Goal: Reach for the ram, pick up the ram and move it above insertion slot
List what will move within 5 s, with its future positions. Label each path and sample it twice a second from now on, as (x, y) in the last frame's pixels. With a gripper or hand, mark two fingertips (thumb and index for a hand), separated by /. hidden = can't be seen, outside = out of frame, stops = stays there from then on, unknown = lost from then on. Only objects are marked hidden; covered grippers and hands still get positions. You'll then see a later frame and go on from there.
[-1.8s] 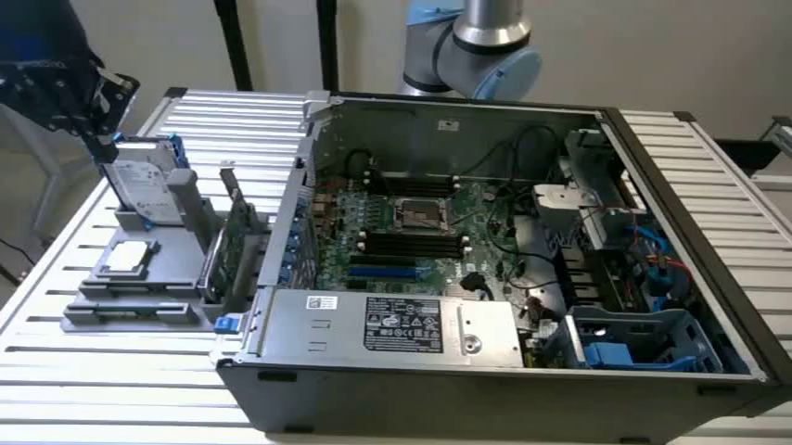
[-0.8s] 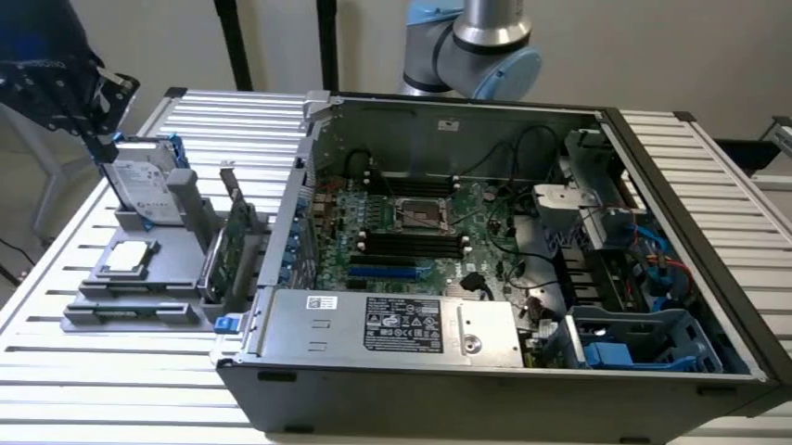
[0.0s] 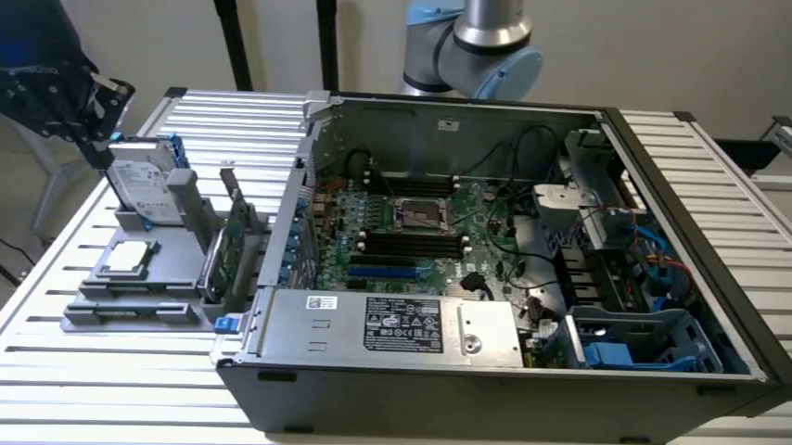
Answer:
gripper: (109, 163)/(108, 163) (100, 177)/(100, 177) (97, 193)/(96, 193) (98, 208)/(97, 208) (97, 213)/(96, 213) stops

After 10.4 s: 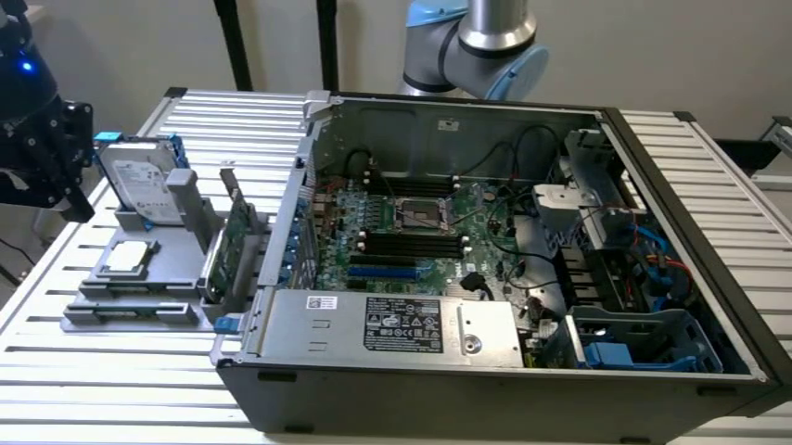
gripper: (86, 219)/(85, 220) (86, 221)/(86, 221) (87, 222)/(86, 222) (85, 223)/(85, 223) (85, 223)/(84, 223) (87, 216)/(82, 230) (92, 214)/(81, 239) (95, 220)/(85, 246) (98, 227)/(88, 252) (101, 233)/(91, 258) (104, 239)/(94, 264)

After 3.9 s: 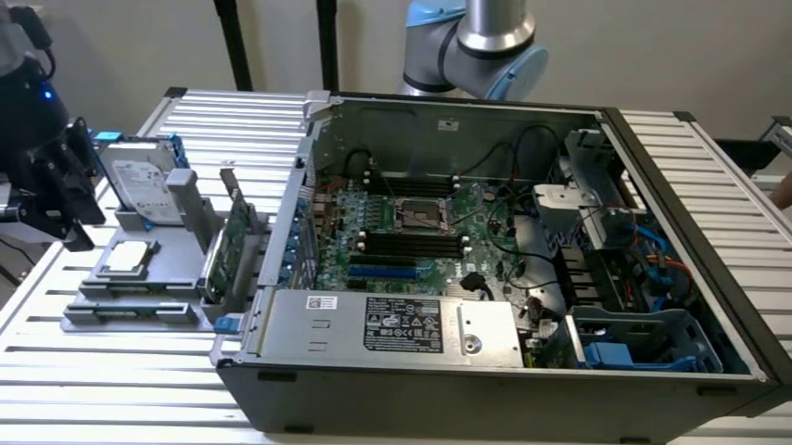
human hand (gloved) on the left: outside outside outside outside (739, 15)/(741, 23) (688, 4)/(691, 12) outside outside outside outside outside
gripper: (97, 225)/(87, 251) (100, 232)/(90, 257) (104, 238)/(94, 263) (107, 244)/(97, 269) (110, 250)/(100, 275) (112, 256)/(103, 281) (115, 262)/(105, 287) (117, 268)/(108, 293) (119, 275)/(110, 300) (122, 280)/(113, 305) (125, 285)/(117, 310)

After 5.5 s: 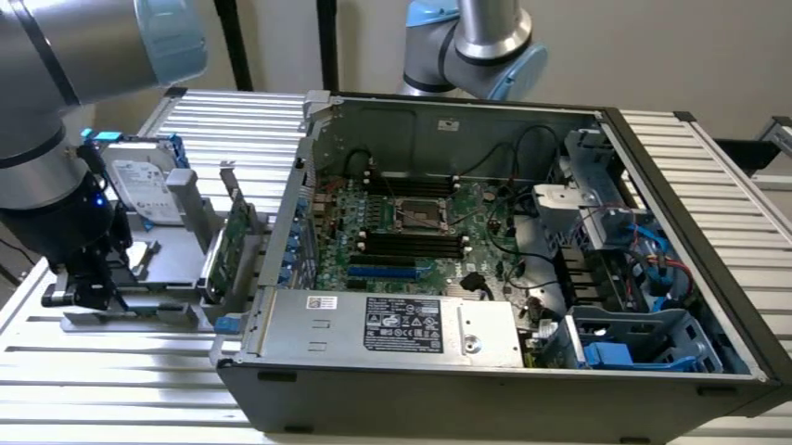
gripper: (128, 290)/(120, 315) (131, 294)/(123, 319) (135, 297)/(127, 322) (138, 297)/(130, 321) (139, 298)/(132, 322) (140, 299)/(133, 323) (140, 304)/(136, 319) (139, 309)/(137, 313) stops

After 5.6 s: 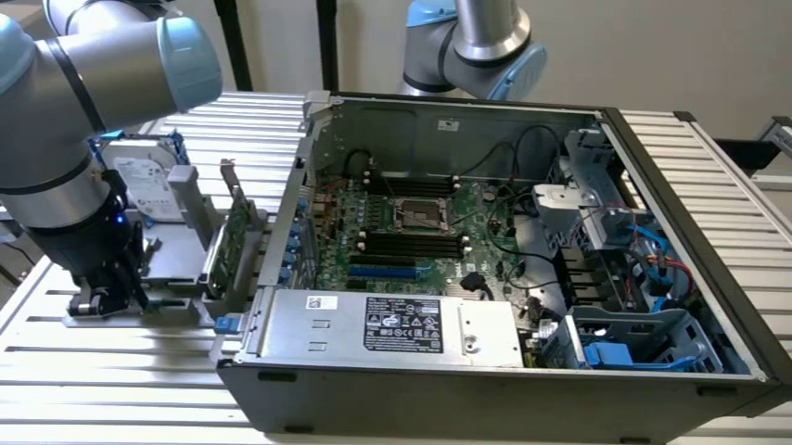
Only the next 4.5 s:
green RAM stick: (131, 305) (128, 301) (126, 296) (123, 291) (119, 283) (114, 272) (114, 260) (118, 246) (127, 231) (132, 221)
gripper: (139, 310)/(138, 312) (139, 308)/(138, 311) (137, 306)/(136, 309) (132, 299)/(131, 302) (125, 288)/(124, 291) (122, 276)/(121, 279) (124, 264)/(123, 267) (129, 251)/(128, 254) (138, 236)/(137, 239) (154, 220)/(153, 223)

